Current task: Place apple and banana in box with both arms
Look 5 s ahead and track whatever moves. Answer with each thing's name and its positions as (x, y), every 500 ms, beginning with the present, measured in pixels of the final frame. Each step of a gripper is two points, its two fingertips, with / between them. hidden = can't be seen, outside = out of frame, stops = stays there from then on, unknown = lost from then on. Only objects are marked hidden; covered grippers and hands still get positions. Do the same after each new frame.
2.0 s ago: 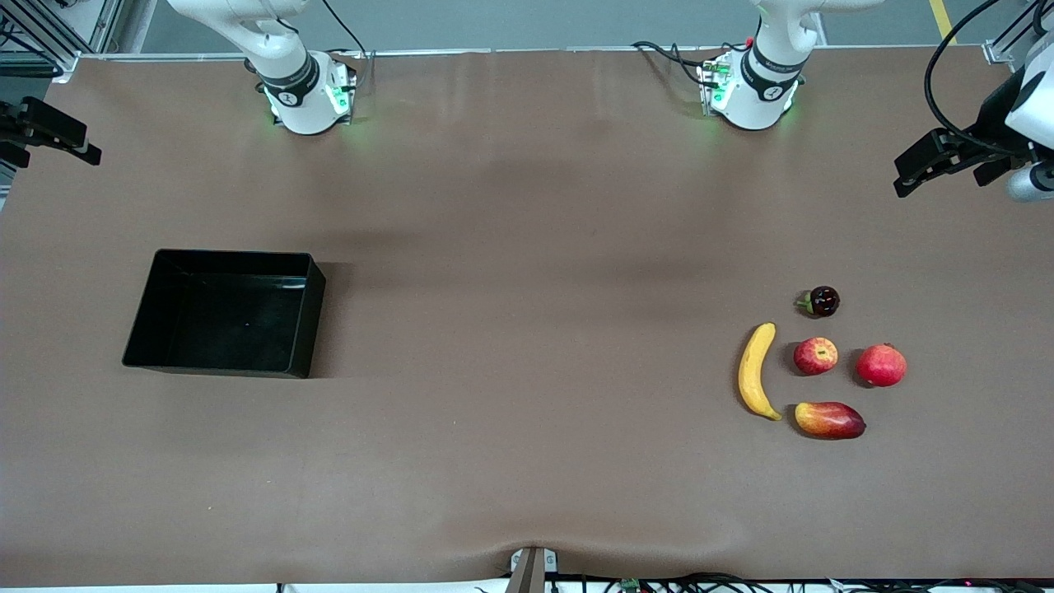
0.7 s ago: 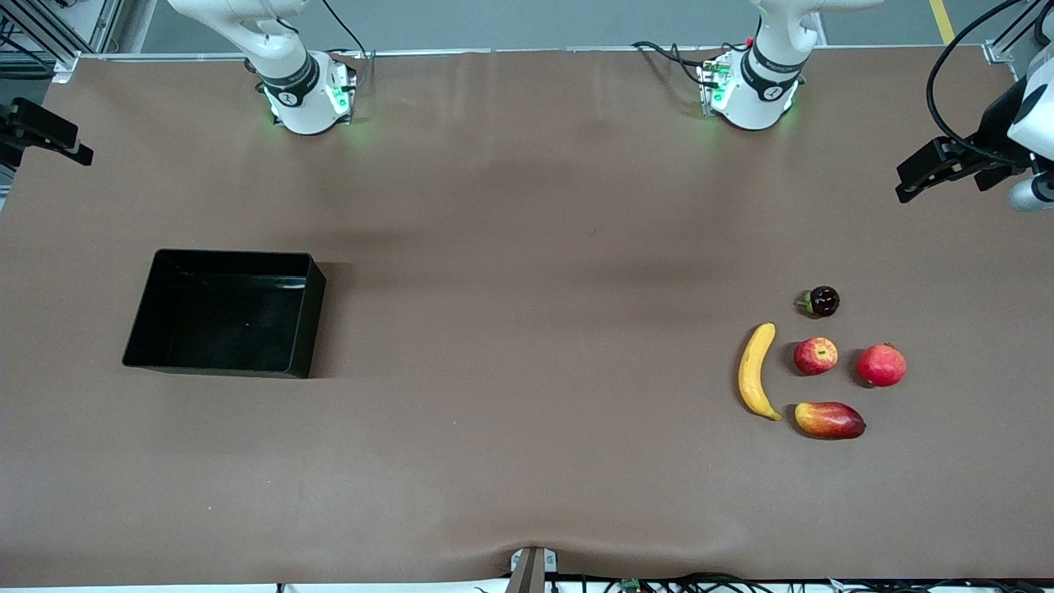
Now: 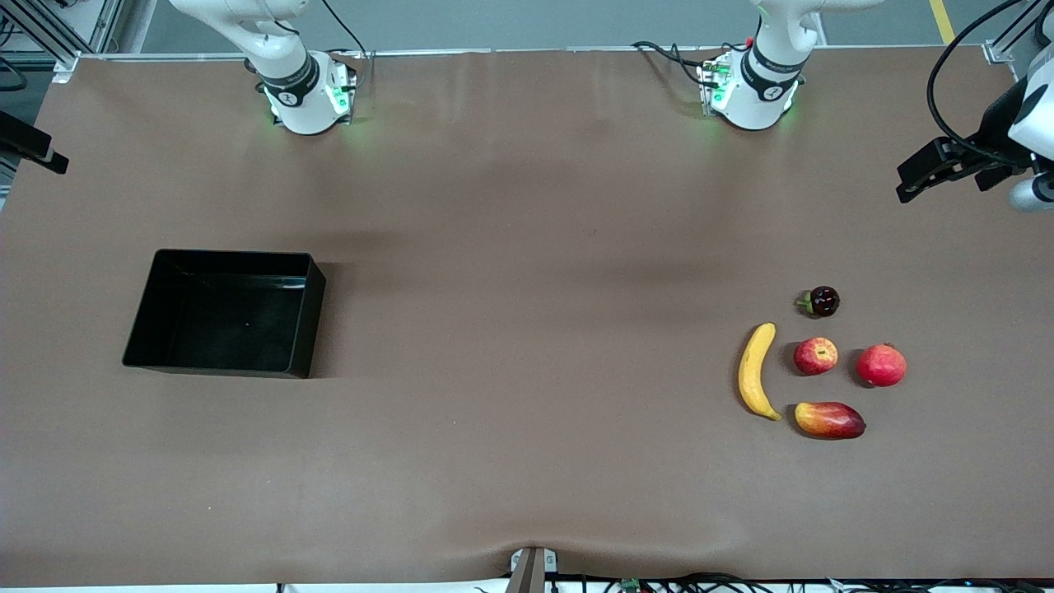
robot's left gripper: (902, 197)/(974, 186) (902, 197)/(974, 186) (900, 201)/(972, 190) (901, 202)/(972, 191) (900, 204)/(972, 193) (898, 208)/(969, 197) (904, 234)/(972, 222) (868, 315)/(924, 302) (844, 339)/(894, 327) (831, 348)/(878, 336) (817, 362)/(862, 350)
robot's right gripper: outside/(65, 164) (0, 163)/(66, 166) (0, 165)/(66, 168) (31, 198)/(91, 204) (26, 210)/(85, 217) (36, 214)/(92, 222) (79, 258)/(127, 264) (98, 286)/(142, 287) (130, 303)/(158, 302) (146, 303)/(149, 303) (133, 297)/(136, 297)

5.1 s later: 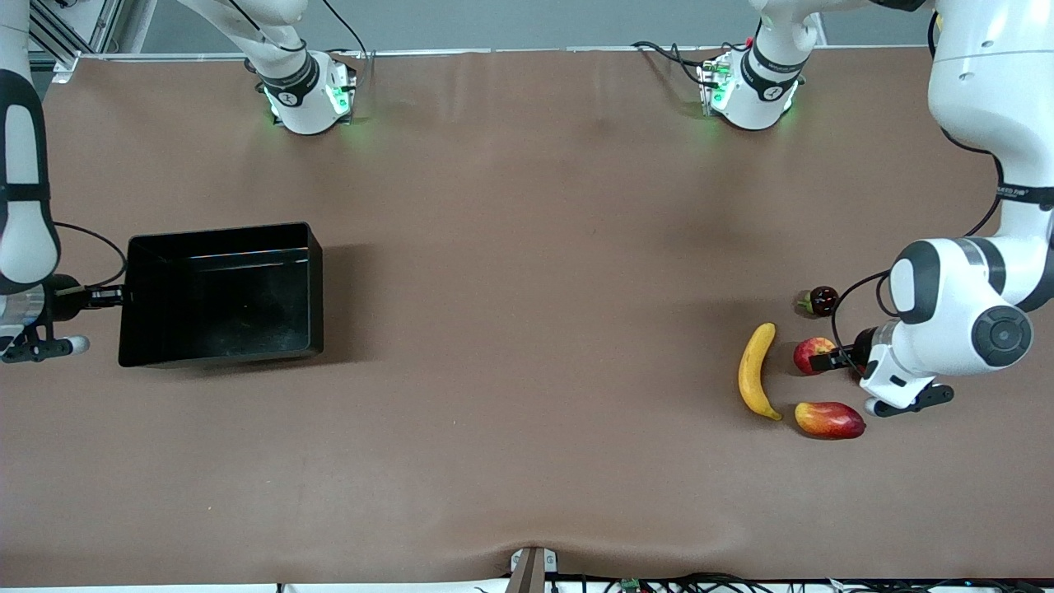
black box: (222, 296) (304, 303) (447, 293) (534, 279) (558, 283) stops
red apple: (815, 356) (815, 356) (818, 360) (807, 337) (714, 307) (649, 288) hidden hidden hidden (598, 265) (598, 265)
robot's left gripper: (814, 362)/(859, 350) (798, 363)/(840, 352) (802, 365)/(836, 357) (793, 342)/(831, 334) (692, 311)/(729, 298) (611, 294)/(645, 278) (582, 276)/(613, 264) (582, 273)/(613, 262) (591, 281)/(635, 264) (739, 325)/(788, 306) (776, 365)/(819, 358)
robot's right gripper: (133, 297)/(135, 296) (216, 296)/(218, 296) (362, 288)/(365, 289) (448, 278)/(451, 278) (471, 280)/(488, 281) (353, 288)/(403, 299) (181, 275)/(236, 295) (1, 203)/(63, 213) (5, 172)/(75, 177) (20, 175)/(90, 176) outside/(59, 166)

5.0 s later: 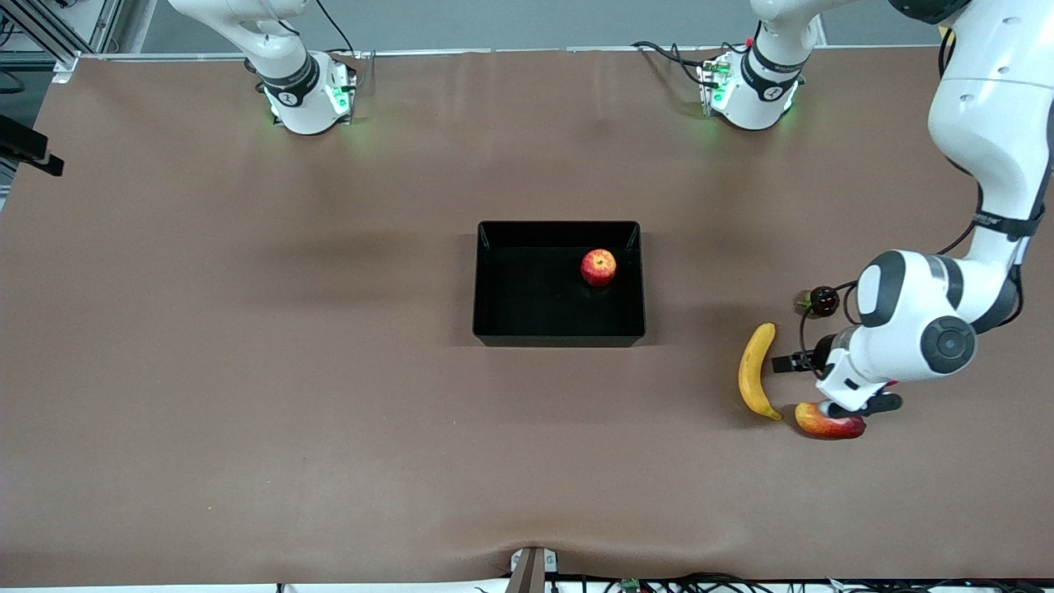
yellow banana: (754, 372) (754, 372) (729, 351) (703, 330) (634, 307) (555, 283) (532, 283) hidden (534, 288) stops
robot's left gripper: (777, 365)/(820, 358) (744, 366)/(786, 373) (739, 373)/(760, 375) (693, 349)/(712, 348) (575, 291)/(594, 288) (524, 279)/(542, 276) (510, 288)/(527, 286) (498, 300)/(541, 293) (596, 322)/(647, 304) (742, 289)/(802, 264) (821, 238)/(894, 225)

